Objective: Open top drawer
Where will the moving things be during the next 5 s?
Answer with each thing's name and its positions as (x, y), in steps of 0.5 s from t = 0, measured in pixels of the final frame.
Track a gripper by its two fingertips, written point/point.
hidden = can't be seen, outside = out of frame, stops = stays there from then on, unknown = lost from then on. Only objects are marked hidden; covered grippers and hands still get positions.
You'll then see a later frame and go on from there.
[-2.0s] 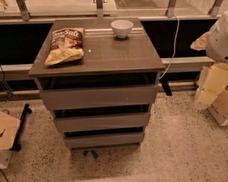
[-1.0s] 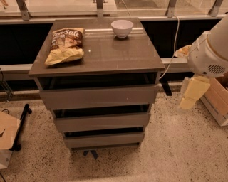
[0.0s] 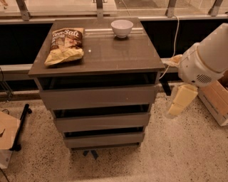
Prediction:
robot gripper: (164, 62)/(169, 116) (149, 69)/(149, 115) (145, 73)/(143, 116) (145, 76)/(140, 117) (145, 76)/(135, 113) (145, 77)/(133, 108) (140, 80)/(128, 107) (138, 81)/(126, 104) (135, 84)/(129, 98) (133, 87)/(130, 95) (133, 88)/(130, 95)

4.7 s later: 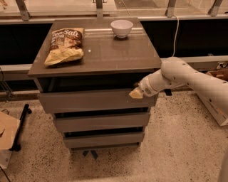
gray top drawer: (99, 95) (99, 95) (99, 95) (99, 95) (99, 95) (99, 96) (99, 98) (99, 99) (99, 101) (99, 104) (98, 106)
robot gripper: (133, 87)/(130, 95) (133, 88)/(130, 95) (133, 87)/(128, 99) (132, 86)/(126, 104) (132, 86)/(124, 110) (132, 89)/(127, 105) (131, 92)/(129, 101) (132, 94)/(130, 102) (132, 98)/(131, 107) (135, 103)/(134, 111) (143, 110)/(141, 125)

